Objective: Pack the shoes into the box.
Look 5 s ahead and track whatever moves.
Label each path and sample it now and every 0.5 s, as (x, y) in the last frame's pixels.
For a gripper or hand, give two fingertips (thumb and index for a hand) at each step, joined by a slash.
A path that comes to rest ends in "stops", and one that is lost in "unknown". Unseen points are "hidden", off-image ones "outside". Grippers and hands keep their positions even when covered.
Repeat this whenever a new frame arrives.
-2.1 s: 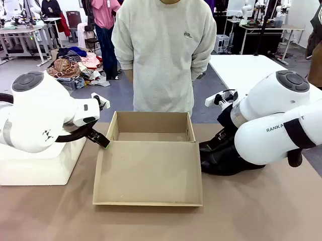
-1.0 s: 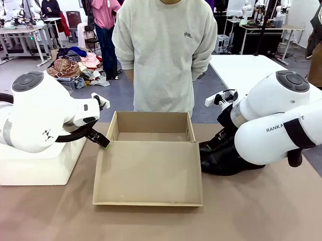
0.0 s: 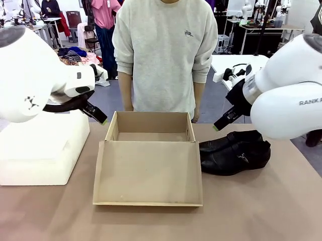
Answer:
white tissue paper: (34, 137) (34, 137) (34, 137) (34, 137) (34, 137) (34, 137) (41, 118) (72, 74) (112, 63) (148, 99) (165, 130)
hand on the left: (132, 115)/(129, 119) (130, 115)/(127, 119) (128, 115)/(125, 119) (121, 118)/(118, 121) (97, 129)/(93, 133) (73, 140)/(69, 145) (60, 94)/(56, 97) (96, 28)/(92, 29) (141, 6)/(141, 5) (148, 45)/(149, 49) (157, 66)/(159, 72)
hand on the right: (192, 120)/(194, 123) (192, 121)/(194, 123) (192, 121)/(195, 124) (192, 121)/(195, 124) (192, 121)/(195, 124) (193, 121)/(196, 123) (182, 111)/(185, 115) (150, 78)/(146, 89) (142, 64)/(143, 74) (164, 89)/(170, 93) (179, 117)/(186, 118)
robot's left gripper: (101, 128)/(83, 118) (94, 111)/(79, 98) (83, 98)/(73, 85) (81, 99)/(75, 87) stops
robot's right gripper: (233, 117)/(216, 129) (234, 103)/(220, 116) (245, 91)/(237, 104) (246, 92)/(241, 104) (247, 92)/(241, 104) (247, 92)/(241, 104) (248, 90)/(242, 102) (255, 87)/(256, 101) (260, 83)/(267, 98) (258, 89)/(265, 103) (259, 88)/(265, 102)

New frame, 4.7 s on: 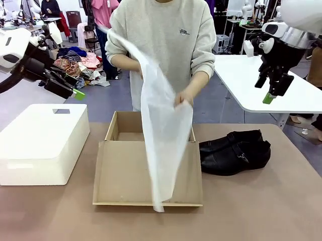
white tissue paper: (162, 118) (167, 138) (165, 136) (160, 143) (155, 151) (153, 156) stops
hand on the left: (144, 72)/(143, 79) (165, 62)/(170, 67) (153, 98)/(147, 109) (140, 123)/(130, 134) (133, 145)/(122, 155) (152, 162)/(143, 180) (153, 153)/(145, 174) (153, 144)/(148, 167) (153, 138)/(148, 160) (143, 123)/(139, 135) (142, 103)/(136, 111)
hand on the right: (175, 104)/(180, 107) (182, 126)/(190, 125) (180, 127)/(189, 126) (180, 124)/(189, 125) (179, 118)/(183, 124) (162, 129)/(164, 137) (153, 131)/(155, 139) (145, 133)/(146, 140) (143, 122)/(143, 134) (162, 112)/(164, 123) (175, 110)/(179, 115)
robot's right gripper: (259, 88)/(265, 103) (259, 88)/(265, 103) (251, 93)/(256, 107) (248, 105)/(255, 118) (249, 114)/(255, 126) (249, 114)/(255, 126) (245, 118)/(252, 130) (241, 121)/(246, 133) (239, 125)/(245, 137) (239, 129)/(245, 140) (240, 135)/(243, 142)

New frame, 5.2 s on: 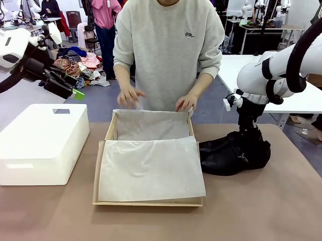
black leather shoe: (230, 143) (234, 138) (237, 133) (239, 120) (233, 107) (224, 101) (215, 99) (205, 98) (191, 101) (176, 105) (165, 109)
hand on the left: (145, 95)/(138, 104) (140, 101)/(134, 107) (134, 106)/(130, 111) outside outside outside outside outside outside outside outside
hand on the right: (177, 108)/(180, 111) (184, 113)/(187, 116) (192, 118)/(195, 121) outside outside outside outside outside outside outside outside
robot's right gripper: (241, 136)/(243, 140) (242, 138)/(242, 138) (247, 132)/(247, 133) (254, 114)/(255, 114) (248, 97)/(249, 97) (243, 95)/(243, 96) (243, 96)/(243, 96) (225, 92)/(225, 92) (195, 92)/(195, 93) (182, 100)/(182, 100) (182, 101)/(182, 101)

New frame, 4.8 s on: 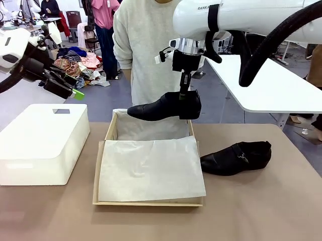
black leather shoe: (167, 107) (162, 112) (157, 119) (153, 126) (151, 130) (152, 134) (152, 136) stops
hand on the left: outside outside outside outside outside outside outside outside (132, 113)/(129, 117) (128, 115)/(125, 119) (142, 113)/(134, 117)
hand on the right: outside outside outside outside outside outside outside outside (191, 117)/(192, 120) (191, 119)/(194, 122) (180, 115)/(185, 120)
robot's right gripper: (182, 101)/(182, 102) (179, 104)/(179, 105) (170, 114)/(170, 114) (168, 119)/(168, 120) (165, 123)/(165, 123) (165, 127)/(165, 128) (165, 122)/(164, 127) (167, 110)/(165, 119) (167, 110)/(166, 120) (180, 94)/(181, 104) (211, 90)/(216, 101)

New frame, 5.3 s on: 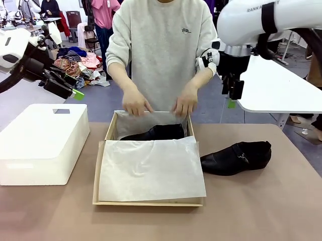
white tissue paper: (152, 157) (152, 157) (152, 157) (152, 156) (152, 156) (152, 156) (152, 156) (152, 149) (152, 158) stops
hand on the left: (153, 111)/(142, 116) (157, 113)/(151, 121) (162, 115)/(160, 126) (159, 117)/(157, 130) (156, 120)/(150, 135) (144, 117)/(136, 131) (126, 112)/(116, 122) (117, 103)/(112, 109) (134, 101)/(128, 113) (148, 125)/(147, 136) (142, 128)/(138, 139)
hand on the right: (172, 111)/(178, 117) (167, 113)/(168, 124) (163, 115)/(159, 132) (162, 118)/(156, 135) (162, 122)/(155, 136) (167, 118)/(163, 128) (175, 111)/(176, 113) (185, 110)/(189, 108) (174, 122)/(184, 120) (160, 127)/(163, 139) (159, 131)/(169, 141)
robot's right gripper: (226, 95)/(231, 107) (228, 99)/(232, 112) (227, 98)/(232, 111) (233, 101)/(237, 115) (248, 114)/(254, 129) (249, 125)/(255, 140) (249, 126)/(255, 141) (248, 128)/(254, 143) (249, 132)/(256, 147) (248, 137)/(255, 152) (248, 140)/(254, 154)

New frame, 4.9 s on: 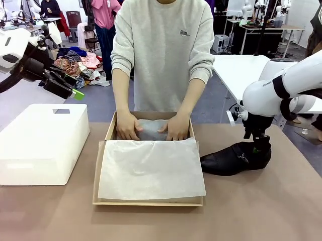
black leather shoe: (236, 159) (236, 159) (236, 158) (240, 150) (244, 134) (240, 126) (240, 125) (227, 117) (211, 104) (200, 101) (197, 101)
hand on the left: (142, 130)/(138, 140) (142, 112)/(140, 123) (135, 87)/(135, 93) (133, 108)/(129, 111) outside outside outside outside outside outside outside
hand on the right: (158, 131)/(168, 141) (167, 121)/(174, 128) (189, 100)/(192, 104) (199, 119)/(201, 123) outside outside outside outside outside outside outside
robot's right gripper: (248, 139)/(255, 154) (248, 146)/(252, 154) (250, 150)/(250, 151) (254, 147)/(255, 148) (262, 126)/(262, 127) (259, 122)/(259, 123) (259, 123)/(259, 123) (249, 115)/(249, 115) (229, 106)/(228, 106) (213, 101)/(211, 101) (212, 102)/(211, 102)

